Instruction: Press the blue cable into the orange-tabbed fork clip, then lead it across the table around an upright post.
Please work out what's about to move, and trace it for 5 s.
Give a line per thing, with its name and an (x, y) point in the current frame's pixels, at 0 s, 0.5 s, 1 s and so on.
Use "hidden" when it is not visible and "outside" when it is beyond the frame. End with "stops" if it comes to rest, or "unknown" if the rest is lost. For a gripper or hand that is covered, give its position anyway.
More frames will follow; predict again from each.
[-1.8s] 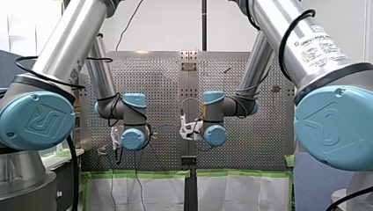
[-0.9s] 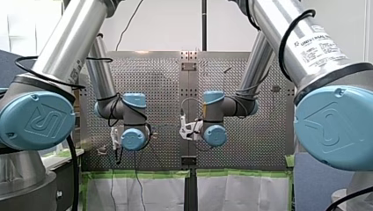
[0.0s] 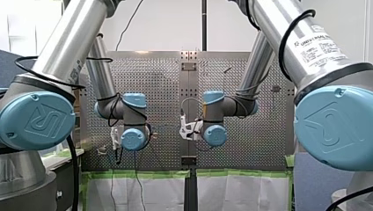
robot's left gripper: (146, 129) (146, 129) (146, 129) (146, 129) (146, 129) (146, 129) (146, 129) (146, 129) (145, 135) stops
robot's right gripper: (200, 124) (200, 124) (200, 124) (200, 124) (200, 124) (200, 124) (200, 124) (200, 124) (200, 125) (200, 125) (198, 140)

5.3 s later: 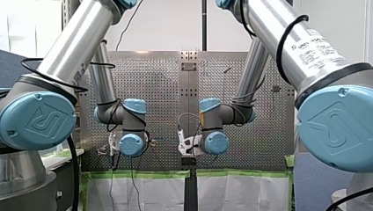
blue cable: (132, 173) (127, 171) (134, 165) (137, 166) (136, 169) (134, 172) (131, 174) (130, 173) (129, 173) (128, 174) (123, 173)
robot's left gripper: (145, 136) (140, 135) (147, 122) (149, 125) (146, 130) (143, 139) (141, 143) (135, 143) (138, 140) (135, 144) (129, 144)
robot's right gripper: (198, 143) (205, 135) (200, 122) (198, 128) (193, 131) (191, 135) (190, 138) (194, 137) (194, 141) (189, 138) (188, 142)

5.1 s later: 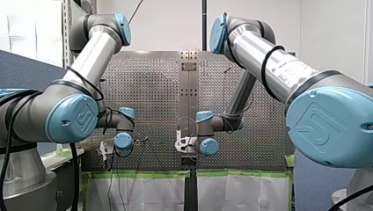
robot's left gripper: (128, 144) (128, 143) (129, 143) (129, 144) (129, 150) (129, 149) (129, 146) (131, 143) (133, 143) (128, 152) (131, 152)
robot's right gripper: (188, 142) (189, 142) (189, 142) (189, 141) (188, 142) (190, 141) (192, 138) (196, 137) stops

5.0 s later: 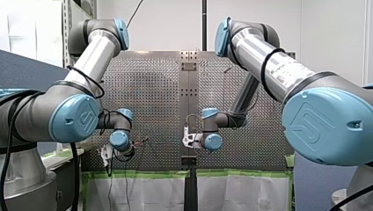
blue cable: (126, 171) (134, 171) (136, 171) stops
robot's left gripper: (131, 152) (132, 147) (136, 148) (137, 147) (140, 139) (140, 141) (140, 141) (141, 143) (140, 143) (140, 144) (146, 145)

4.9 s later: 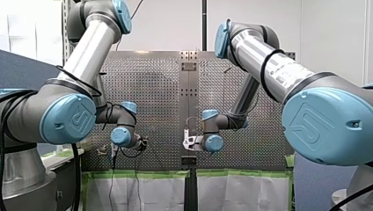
robot's left gripper: (145, 145) (150, 144) (150, 139) (152, 143) stops

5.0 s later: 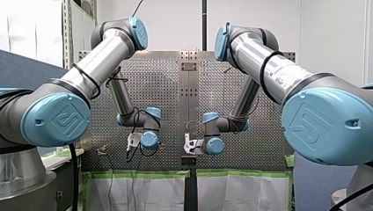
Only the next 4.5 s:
blue cable: (133, 171) (135, 170) (138, 166) (139, 159) (141, 153) (143, 147) (145, 142) (147, 137) (148, 133) (149, 129)
robot's left gripper: (154, 143) (156, 140) (162, 133) (166, 118) (168, 104) (168, 91) (171, 81) (174, 73) (178, 66) (180, 61)
robot's right gripper: (198, 146) (200, 143) (200, 129) (201, 118) (202, 103) (203, 90) (203, 81) (204, 73) (209, 57) (218, 52)

